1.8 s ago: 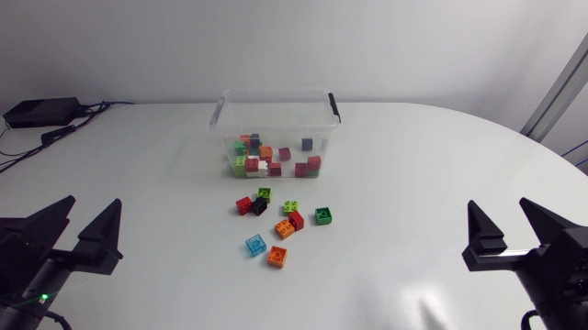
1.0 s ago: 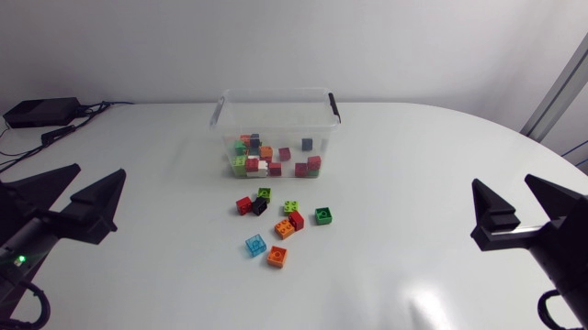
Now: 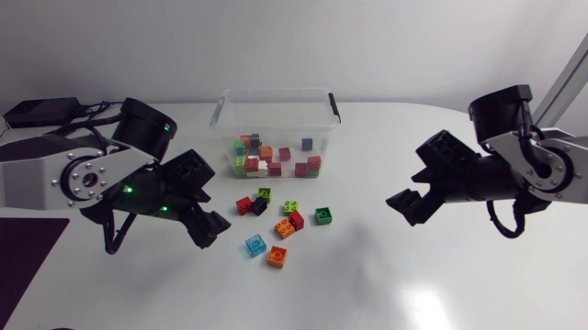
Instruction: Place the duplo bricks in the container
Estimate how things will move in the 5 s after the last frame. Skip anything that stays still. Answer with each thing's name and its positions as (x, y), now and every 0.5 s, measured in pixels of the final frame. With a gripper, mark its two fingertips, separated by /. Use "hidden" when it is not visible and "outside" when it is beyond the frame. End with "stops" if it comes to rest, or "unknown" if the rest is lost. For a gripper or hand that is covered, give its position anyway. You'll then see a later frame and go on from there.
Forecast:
translucent blue brick: (255, 245) (255, 245) (255, 245) (255, 245) (252, 250) (250, 164) (247, 103) (247, 94) (258, 151) stops
dark green brick: (323, 215) (323, 215) (323, 215) (323, 215) (328, 212) (322, 141) (311, 99) (299, 101) (296, 150) hidden hidden
robot's left gripper: (210, 204)/(230, 233) (235, 235)/(247, 266) (248, 237)/(258, 262) (254, 247)/(260, 262) (252, 254)/(256, 265) (250, 169)/(256, 179) (243, 101)/(251, 106) (239, 83)/(254, 89) (196, 85)/(222, 102) (206, 168)/(222, 196) (227, 195)/(238, 221)
robot's right gripper: (383, 210)/(410, 186) (356, 232)/(362, 198) (332, 234)/(331, 203) (324, 232)/(322, 206) (327, 229)/(325, 220) (323, 157)/(325, 146) (307, 102)/(313, 94) (293, 107)/(306, 95) (305, 113)/(328, 91) (292, 195)/(316, 167) (289, 226)/(312, 202)

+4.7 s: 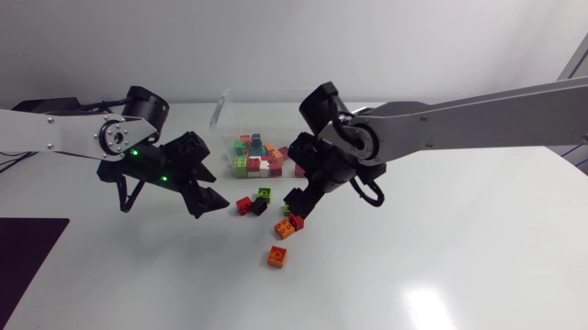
red brick: (243, 205) (244, 205) (245, 204) (243, 206) (236, 212) (220, 142) (233, 94) (248, 115) (262, 135) (271, 147) (271, 147)
red brick: (296, 220) hidden hidden hidden hidden (302, 155) (303, 99) (298, 123) (293, 146) (290, 160) (290, 160)
robot's left gripper: (216, 183)/(229, 210) (232, 196)/(242, 221) (243, 202)/(252, 222) (252, 206)/(256, 215) (243, 218)/(245, 224) (231, 145)/(234, 153) (242, 90)/(248, 94) (235, 79)/(255, 88) (208, 75)/(236, 96) (233, 171)/(247, 206) (265, 234)/(264, 272)
robot's right gripper: (293, 210)/(317, 183) (290, 228)/(312, 205) (295, 228)/(312, 212) (297, 229)/(304, 221) (303, 231)/(309, 225) (301, 171)/(308, 165) (299, 113)/(308, 108) (289, 105)/(299, 100) (286, 127)/(312, 108) (298, 184)/(315, 154) (298, 217)/(308, 186)

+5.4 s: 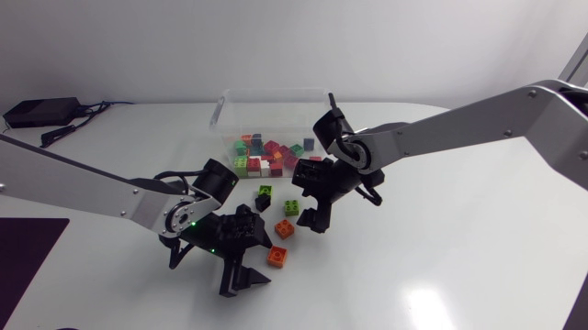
orange brick: (277, 257) (271, 266) (266, 273) (237, 224) (233, 132) (237, 97) (247, 111) (260, 147) (263, 154) stops
lime green brick: (291, 208) (291, 208) (291, 208) (294, 211) (298, 177) (300, 115) (301, 113) (300, 154) (288, 167) stops
robot's left gripper: (272, 252)/(268, 288) (285, 261)/(283, 279) (270, 275)/(267, 289) (241, 235)/(239, 250) (238, 129)/(242, 141) (238, 87)/(245, 96) (239, 80)/(260, 98) (213, 82)/(242, 106) (224, 142)/(248, 166) (243, 187)/(262, 208) (256, 198)/(271, 216)
robot's right gripper: (298, 230)/(304, 199) (295, 226)/(300, 198) (290, 222)/(294, 197) (291, 220)/(292, 210) (296, 191)/(299, 180) (296, 119)/(303, 109) (294, 100)/(302, 91) (288, 117)/(308, 96) (286, 179)/(309, 153) (280, 214)/(303, 190) (278, 239)/(299, 216)

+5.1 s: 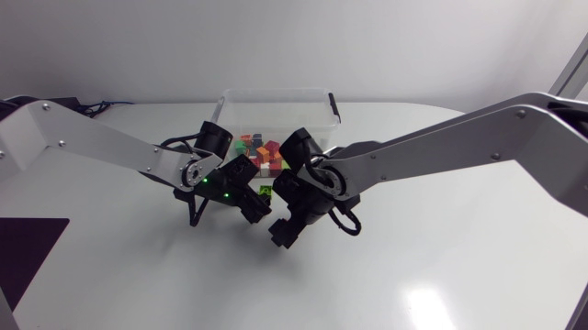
black brick: (263, 203) (262, 196) (254, 155) (246, 91) (254, 91) (253, 147) (253, 147) (253, 147) (253, 147) hidden hidden
orange brick: hidden hidden (292, 168) (304, 100) (299, 101) (310, 149) (312, 155) stops
robot's left gripper: (257, 200)/(271, 216) (261, 208)/(267, 214) (250, 161)/(255, 168) (245, 98)/(252, 103) (251, 95)/(259, 100) (237, 92)/(257, 100) (211, 101)/(243, 116) (206, 145)/(240, 160) (230, 172)/(259, 185) (238, 177)/(265, 184) (247, 186)/(271, 192)
robot's right gripper: (278, 242)/(300, 219) (283, 240)/(293, 229) (291, 188)/(301, 180) (302, 115)/(313, 109) (297, 113)/(308, 108) (300, 114)/(328, 97) (346, 104)/(385, 81) (406, 115)/(456, 96) (453, 135)/(510, 123) (477, 166)/(539, 160) (491, 184)/(555, 181)

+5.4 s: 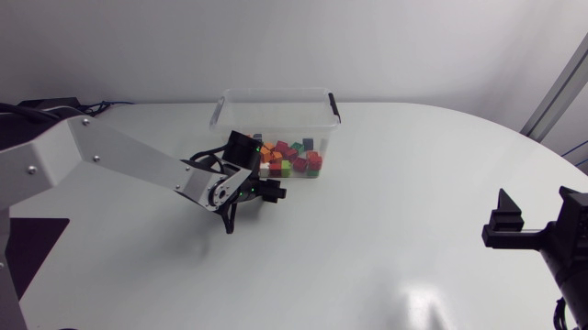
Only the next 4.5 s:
lime green brick: hidden hidden (267, 192) hidden hidden hidden (263, 140) (269, 140) stops
robot's left gripper: (249, 188)/(273, 192) (253, 181)/(278, 185) (256, 194)/(275, 198) (262, 191)/(273, 194) (235, 136)/(249, 138) (245, 82)/(259, 83) (235, 97)/(266, 102) (110, 60)/(162, 60) (14, 114)/(78, 116) (51, 173)/(107, 177)
robot's right gripper: (491, 196)/(554, 193) (493, 196)/(557, 195) (490, 208)/(553, 209) (489, 212)/(551, 214) (489, 212)/(551, 214) (489, 212)/(551, 214) (489, 212)/(551, 214) (489, 212)/(551, 214) (489, 212)/(551, 214) (472, 209)/(529, 209)

